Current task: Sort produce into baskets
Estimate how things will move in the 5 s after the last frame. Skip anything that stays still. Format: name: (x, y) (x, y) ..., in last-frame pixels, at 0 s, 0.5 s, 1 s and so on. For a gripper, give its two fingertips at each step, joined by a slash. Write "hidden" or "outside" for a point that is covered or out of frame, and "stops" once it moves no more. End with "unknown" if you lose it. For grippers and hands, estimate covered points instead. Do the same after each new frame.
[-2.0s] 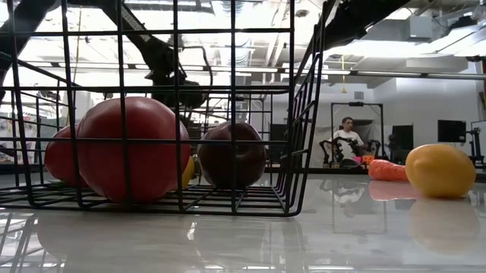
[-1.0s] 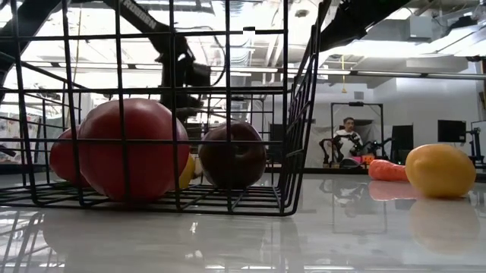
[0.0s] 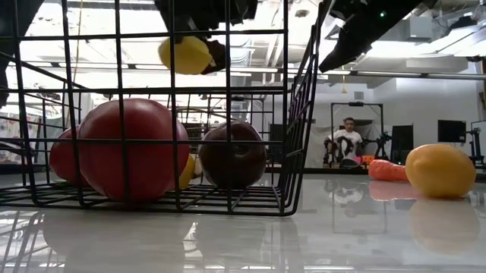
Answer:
small yellow lemon: (185, 55) (181, 58) hidden (181, 162) stops
robot's left gripper: (193, 69)/(178, 45) (194, 77)/(173, 51) (198, 93)/(179, 85) (186, 113)/(171, 111) (194, 131)/(179, 137) (203, 130)/(195, 139) (203, 121)/(194, 127) (255, 94)/(252, 95) (314, 46)/(316, 45) (315, 27)/(319, 22) (256, 6)/(263, 1)
robot's right gripper: (318, 69)/(320, 72) (318, 68)/(320, 72) (318, 68)/(320, 72) (320, 70)/(322, 74) (318, 67)/(319, 71) (318, 68)/(320, 72) (320, 70)/(321, 74) (343, 80)/(337, 84) (378, 110)/(362, 110) (364, 142)/(374, 135) (374, 168)/(386, 164)

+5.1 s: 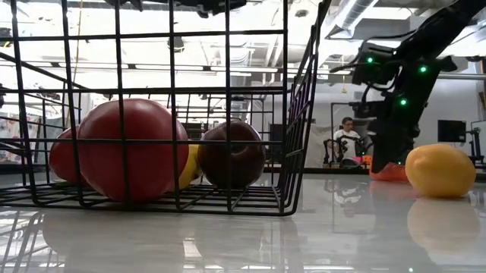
orange carrot: (395, 171) (388, 158) (333, 112) (268, 86) (216, 85) hidden hidden hidden hidden hidden hidden
robot's left gripper: (247, 3)/outside (229, 23)/(237, 18) (216, 33)/(224, 28) (193, 33)/(202, 26) (192, 34)/(201, 27) (191, 32)/(200, 26) (191, 34)/(200, 28) (191, 38)/(200, 31) (197, 40)/(201, 30) (197, 38)/(203, 29) (202, 26)/(203, 13)
robot's right gripper: (373, 172)/(384, 168) (377, 175)/(383, 174) (310, 105)/(314, 110) (239, 66)/(244, 70) (201, 74)/(209, 77) (240, 70)/(244, 77) (352, 75)/(338, 90) outside outside outside outside

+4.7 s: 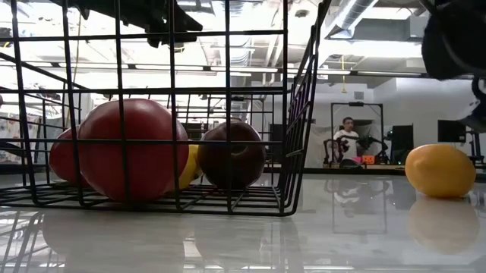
round orange fruit: hidden (469, 80) (341, 93) (213, 105) (136, 112) stops
large golden-yellow lemon: (440, 171) (440, 171) (440, 171) (440, 171) (440, 171) (431, 164) (380, 115) (273, 19) (239, 69) (233, 113) (223, 116)
robot's left gripper: (197, 39)/(202, 29) (204, 22)/(203, 9) (203, 24)/(204, 11) (203, 24)/(204, 11) (203, 26)/(204, 14) (202, 28)/(203, 16) (202, 29)/(203, 17) (202, 29)/(203, 17) (201, 31)/(203, 21) stops
robot's right gripper: outside outside/(477, 102) outside/(282, 27) outside/(281, 42) (447, 129)/(406, 145) (465, 177)/(412, 165) (397, 124)/(368, 125) outside/(250, 5) (309, 25)/(297, 54) outside/(484, 120) outside

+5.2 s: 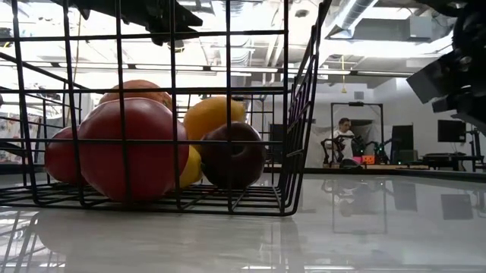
light green lime: hidden (484, 147) (313, 27) (270, 107) (228, 161) (220, 171) stops
robot's left gripper: (200, 35)/(203, 24) (200, 35)/(203, 24) (201, 30)/(203, 19) (201, 31)/(203, 19) (201, 31)/(203, 20) (200, 33)/(203, 22) (200, 35)/(203, 24) (199, 36)/(203, 25) (199, 36)/(203, 25) (201, 30)/(204, 19) (199, 12)/outside
robot's right gripper: outside outside (330, 35)/(320, 47) (301, 51)/(287, 73) outside outside outside outside outside outside (357, 36)/(345, 61)

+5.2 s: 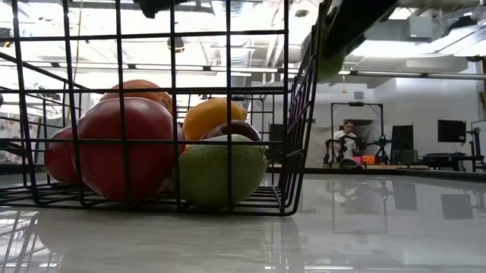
large golden-yellow lemon: (215, 120) (211, 120) (204, 121) stops
dark green lime: (322, 57) (267, 47) (260, 109) (260, 124) stops
robot's left gripper: outside outside (168, 5)/outside (138, 17)/(132, 0) (129, 49)/(122, 35) (136, 77)/(127, 64) (136, 78)/(130, 68) stops
robot's right gripper: (327, 58)/(318, 75) (259, 39)/(255, 54) (263, 26)/(257, 51) (330, 18)/(327, 38) (369, 40)/(365, 57) (391, 64)/(386, 77) (386, 65)/(379, 81) (382, 60)/(378, 83) stops

